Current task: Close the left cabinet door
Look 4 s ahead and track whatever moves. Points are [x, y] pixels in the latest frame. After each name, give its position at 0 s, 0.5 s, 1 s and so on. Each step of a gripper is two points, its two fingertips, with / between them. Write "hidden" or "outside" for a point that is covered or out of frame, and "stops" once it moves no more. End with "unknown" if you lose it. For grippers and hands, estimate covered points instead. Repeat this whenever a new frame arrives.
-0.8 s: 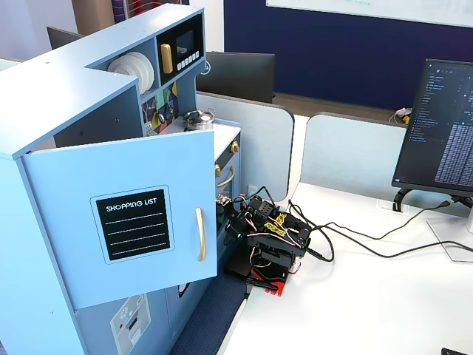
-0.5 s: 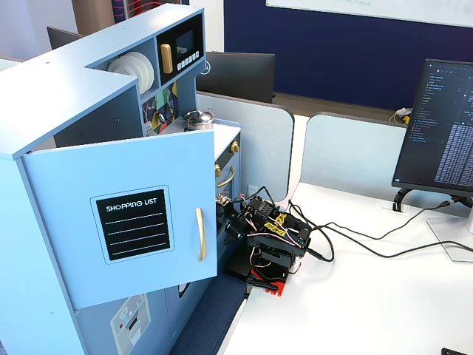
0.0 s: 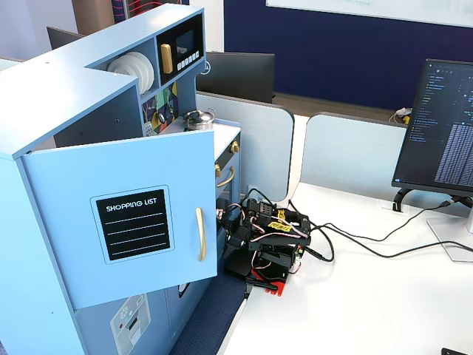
light blue cabinet door with shopping list: [128, 215] [128, 215] [128, 215] [128, 215] [121, 204] [101, 194] [97, 192] stops
black robot gripper: [216, 251]/[224, 259] [247, 297]/[259, 302] [227, 306]/[239, 311] [207, 314]/[219, 321] [167, 277]/[175, 285] [136, 233]/[140, 242] [157, 228]/[161, 237] [190, 233]/[197, 242] [217, 237]/[225, 246]

